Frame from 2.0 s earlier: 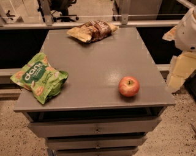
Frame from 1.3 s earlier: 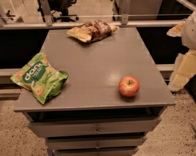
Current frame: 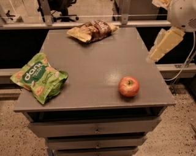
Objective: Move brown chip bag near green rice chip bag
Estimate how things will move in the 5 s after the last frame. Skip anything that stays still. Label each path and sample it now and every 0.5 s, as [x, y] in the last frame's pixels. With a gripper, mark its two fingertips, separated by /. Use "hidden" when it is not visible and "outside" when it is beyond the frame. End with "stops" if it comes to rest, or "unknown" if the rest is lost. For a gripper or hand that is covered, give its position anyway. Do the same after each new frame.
robot gripper with yellow fingers: [149, 61]/[153, 2] [134, 62]/[135, 9] [120, 64]/[118, 16] [109, 63]/[109, 19] [104, 60]/[104, 19] [98, 57]/[104, 18] [90, 51]/[102, 15] [84, 45]/[100, 14] [78, 44]/[96, 18] [74, 44]/[92, 21] [74, 43]/[90, 23]

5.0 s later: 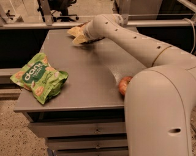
brown chip bag: [93, 31] [92, 31] [92, 30] [89, 28] [87, 27] [86, 27] [84, 28] [79, 34] [74, 39] [70, 44] [69, 51]
robot gripper with yellow fingers: [74, 43]/[90, 23] [77, 39]/[86, 26] [79, 36]/[83, 29] [80, 30]/[83, 25] [80, 24]/[82, 20] [79, 25]/[81, 21] [77, 26]/[79, 22] [75, 32]/[76, 28] [71, 37]/[72, 32] [68, 41]/[68, 36] [68, 48]/[69, 42]

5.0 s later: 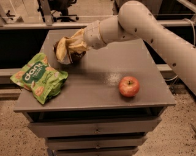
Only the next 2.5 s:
brown chip bag: [69, 51] [69, 53] [69, 55] [70, 57] stops
robot gripper with yellow fingers: [68, 48]/[69, 42] [69, 53]/[69, 46] [69, 59]/[69, 46] [73, 65]/[72, 40] [81, 69]/[81, 25] [88, 47]/[90, 6]

